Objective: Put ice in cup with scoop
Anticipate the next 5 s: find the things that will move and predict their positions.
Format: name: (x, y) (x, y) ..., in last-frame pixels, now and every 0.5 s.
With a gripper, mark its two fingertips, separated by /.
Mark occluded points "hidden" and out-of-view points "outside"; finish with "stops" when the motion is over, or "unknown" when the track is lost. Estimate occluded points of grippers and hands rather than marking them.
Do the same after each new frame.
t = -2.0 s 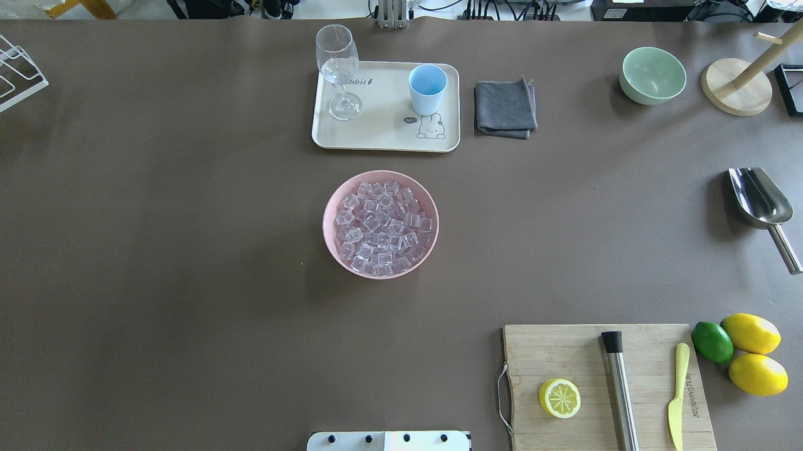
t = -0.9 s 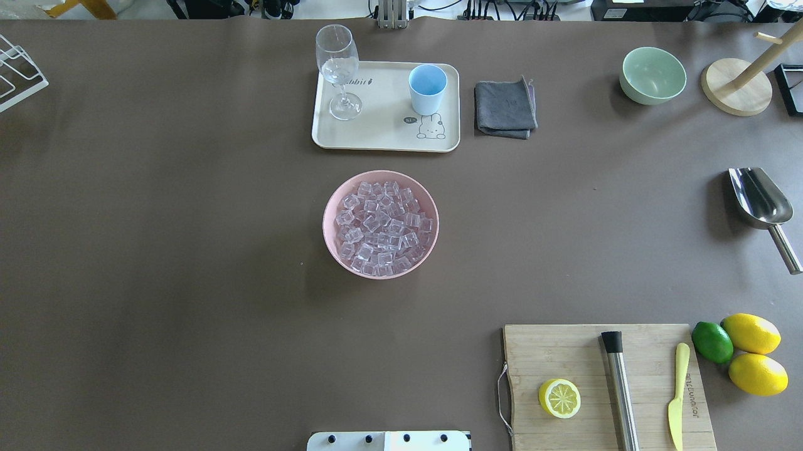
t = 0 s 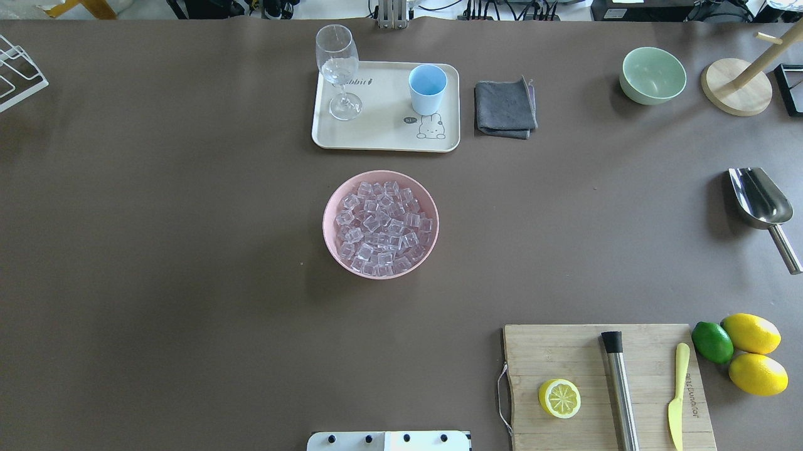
metal scoop: (765, 210) (765, 210) (765, 210) (765, 210) (765, 210) (762, 208) (745, 198) (710, 177) (683, 159) (636, 146) (577, 130)
robot's left gripper: outside (20, 111)/(47, 141) (122, 123)/(137, 161) (184, 139)/(191, 183) (223, 145)/(223, 192) (252, 158)/(246, 205) (276, 165)/(268, 209) (298, 170)/(291, 212) (314, 183)/(309, 225) (317, 191)/(313, 232) (322, 197)/(318, 238)
robot's right gripper: (799, 225)/outside (777, 241)/outside (767, 251)/outside (756, 257)/(798, 258) (770, 266)/(792, 266) (776, 268)/(787, 267) (764, 260)/(774, 258) (736, 236)/(745, 232) (718, 222)/(726, 218) (686, 203)/(694, 197) (629, 187)/(638, 179)

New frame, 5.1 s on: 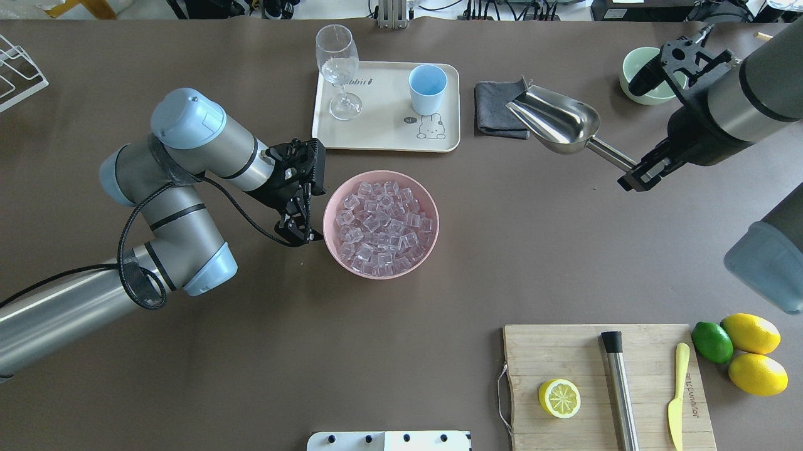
metal scoop: (567, 128) (526, 164) (506, 195) (488, 224) (466, 223) (443, 221) (439, 220) (462, 220) (459, 219) (439, 218) (424, 218)
robot's right gripper: (622, 185)/(630, 177) (589, 207)/(596, 198) (577, 220)/(582, 207) (560, 233)/(563, 219) (549, 230)/(551, 216) (535, 214)/(535, 200) (509, 206)/(509, 192) (543, 208)/(542, 193) (545, 205)/(544, 190) (517, 200)/(517, 185) (503, 201)/(504, 187)

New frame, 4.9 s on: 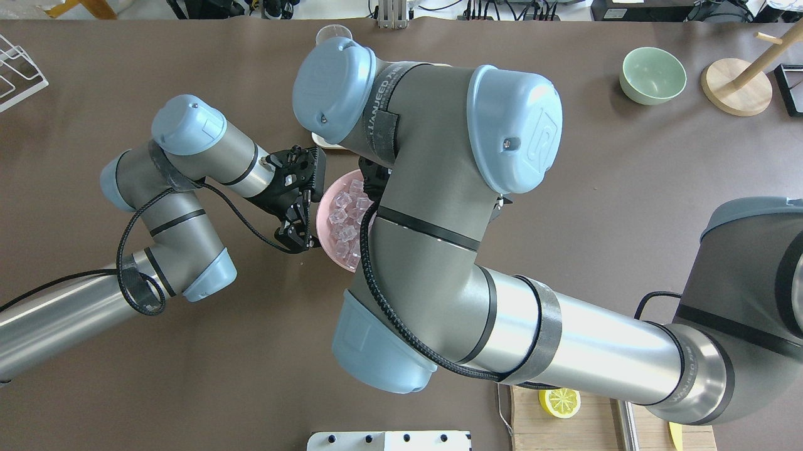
clear ice cubes: (379, 222) (376, 221) (373, 221) (374, 220) (379, 220) (379, 220) (383, 219) (388, 217) (390, 216) (391, 210) (391, 200)
robot's right gripper: (504, 201)/(504, 186) (486, 209)/(487, 195) (475, 213)/(476, 200) (491, 222)/(492, 209) (489, 231)/(490, 219) (483, 241)/(485, 229) (482, 243)/(485, 232) (487, 240)/(489, 230) (486, 248)/(489, 238) (487, 242)/(490, 232) (485, 239)/(489, 229)

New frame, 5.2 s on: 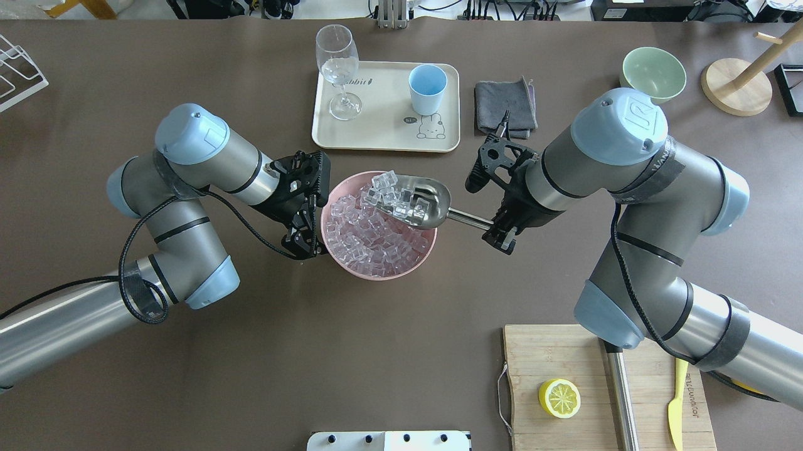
metal scoop: (424, 204) (427, 193) (434, 178) (460, 142) (473, 120) (483, 102) (479, 98) (474, 94) (475, 92) (479, 86) (479, 79)
clear ice cubes: (391, 195) (396, 182) (403, 166) (431, 130) (447, 107) (458, 88) (452, 86) (447, 83) (449, 86) (456, 84) (452, 78)
robot's left gripper: (328, 210)/(325, 252) (314, 214)/(311, 255) (303, 203)/(301, 243) (256, 171)/(256, 211) (186, 126)/(197, 164) (56, 103)/(82, 135) outside outside outside outside outside
robot's right gripper: (485, 240)/(489, 230) (482, 240)/(486, 231) (490, 223)/(495, 214) (511, 193)/(517, 185) (525, 161)/(532, 154) (523, 146)/(530, 139) (514, 130)/(521, 124) (515, 130)/(523, 123) (523, 127)/(530, 120) (525, 121)/(533, 114) (524, 110)/(532, 103)

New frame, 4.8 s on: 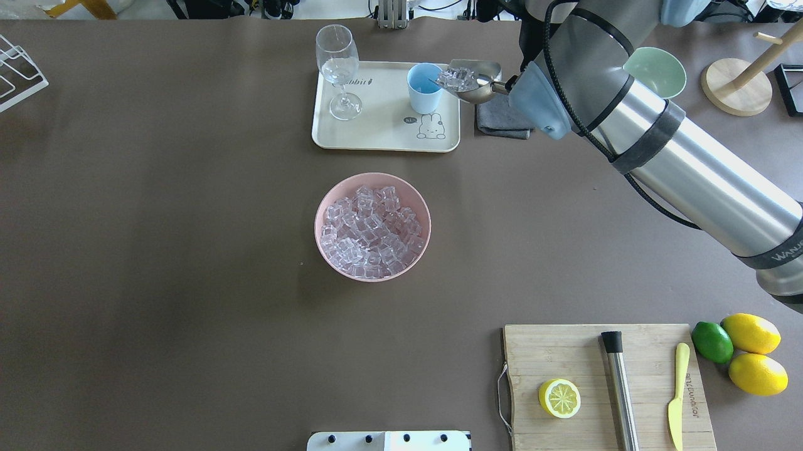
metal scoop: (481, 81) (477, 76) (474, 76) (487, 76) (541, 82) (643, 106) (740, 151) (785, 178) (792, 187) (788, 194) (785, 200)
clear ice cubes: (455, 80) (447, 76) (429, 78) (424, 81) stops
robot's right gripper: (525, 114)/(533, 107) (522, 104)/(530, 96) (524, 98)/(531, 90) (526, 98)/(533, 90) (585, 111)/(593, 103) (678, 157)/(690, 154) (762, 209)/(774, 208) outside outside outside outside

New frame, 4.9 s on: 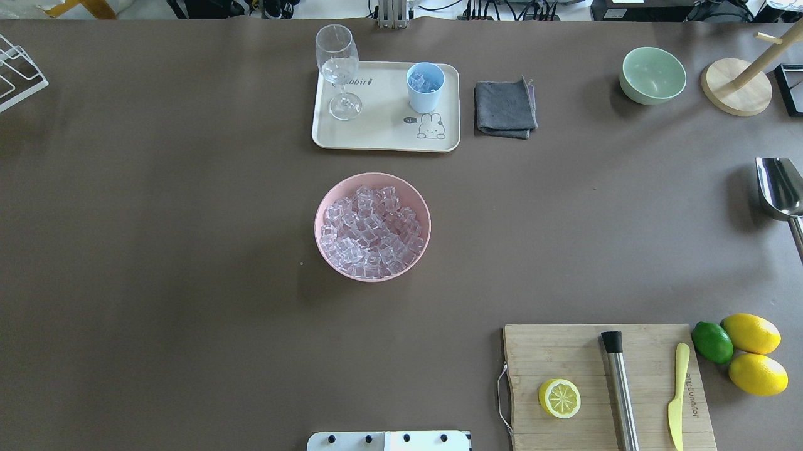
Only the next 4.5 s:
robot's right gripper: outside (799, 249)/outside outside outside outside stops

